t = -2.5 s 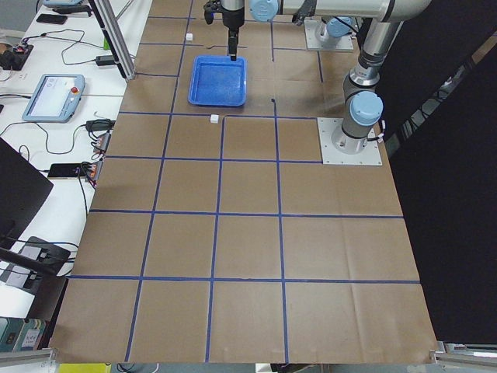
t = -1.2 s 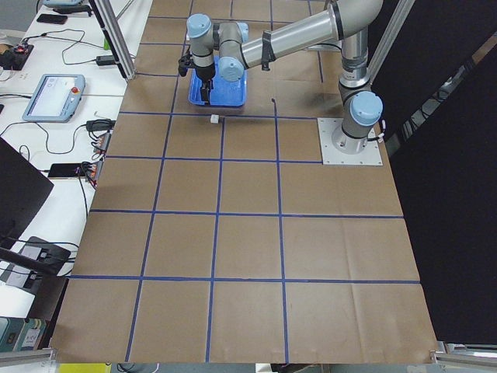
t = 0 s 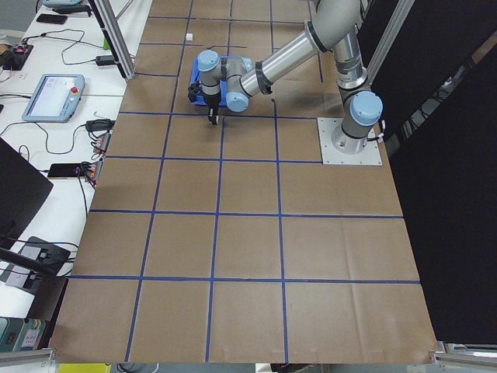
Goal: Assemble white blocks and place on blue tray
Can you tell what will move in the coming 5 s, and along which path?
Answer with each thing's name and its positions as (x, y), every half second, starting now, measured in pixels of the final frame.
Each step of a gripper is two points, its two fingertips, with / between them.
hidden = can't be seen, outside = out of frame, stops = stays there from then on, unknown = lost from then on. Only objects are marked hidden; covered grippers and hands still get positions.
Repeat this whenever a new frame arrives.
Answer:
small white block: (214, 119) (214, 105) (215, 95) (220, 90) (225, 84) stops
small white block: (189, 37) (189, 37) (189, 37) (189, 37) (189, 37) (189, 37) (188, 31) (186, 26) (191, 37) (196, 50) (204, 63)
right gripper: (214, 124)/(214, 117) (212, 109)/(215, 103) (213, 96)/(218, 92) (217, 90)/(223, 87) (221, 83)/(229, 82) (222, 81)/(231, 81) (220, 78)/(234, 78) (217, 74)/(237, 74) (225, 62)/(247, 60) (234, 50)/(257, 45) (239, 47)/(260, 39)
left gripper: outside outside (180, 19)/(197, 19) (181, 26)/(198, 26) (183, 32)/(199, 32) (185, 36)/(195, 36) (184, 30)/(193, 30) (183, 24)/(190, 24) (187, 36)/(195, 36) (193, 48)/(200, 49) (200, 61)/(208, 62)

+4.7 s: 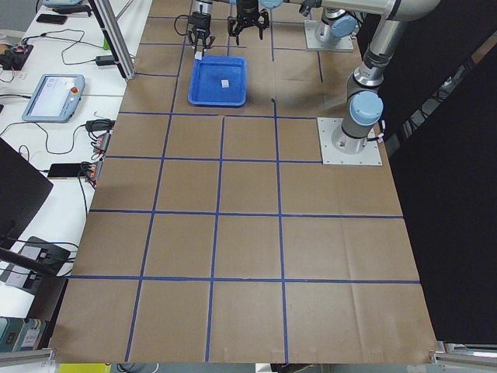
small white block: (198, 55) (208, 68) (213, 72) (218, 75) (222, 78) (224, 79) (225, 80) stops
right gripper: (238, 44)/(262, 39) (239, 50)/(258, 39) (240, 49)/(253, 37) (241, 47)/(247, 36) (241, 46)/(243, 35) (240, 46)/(242, 35) stops
left gripper: (195, 54)/(203, 54) (204, 66)/(213, 67) (210, 69)/(218, 71) (215, 73)/(224, 74) (219, 76)/(228, 77) (220, 77)/(229, 78) (221, 78)/(230, 79) stops

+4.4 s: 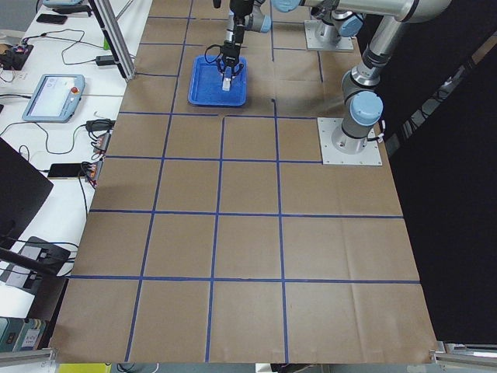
right gripper: (238, 45)/(239, 34) (238, 45)/(239, 34) (238, 45)/(239, 34) (238, 46)/(238, 35) (237, 47)/(238, 36) (236, 49)/(236, 38) (234, 51)/(234, 41) stops
left gripper: (223, 79)/(231, 80) (223, 80)/(232, 81) (224, 80)/(232, 82) (224, 80)/(232, 82) (224, 80)/(232, 82) (222, 75)/(234, 78) (219, 68)/(237, 72) (224, 52)/(239, 55) outside outside outside

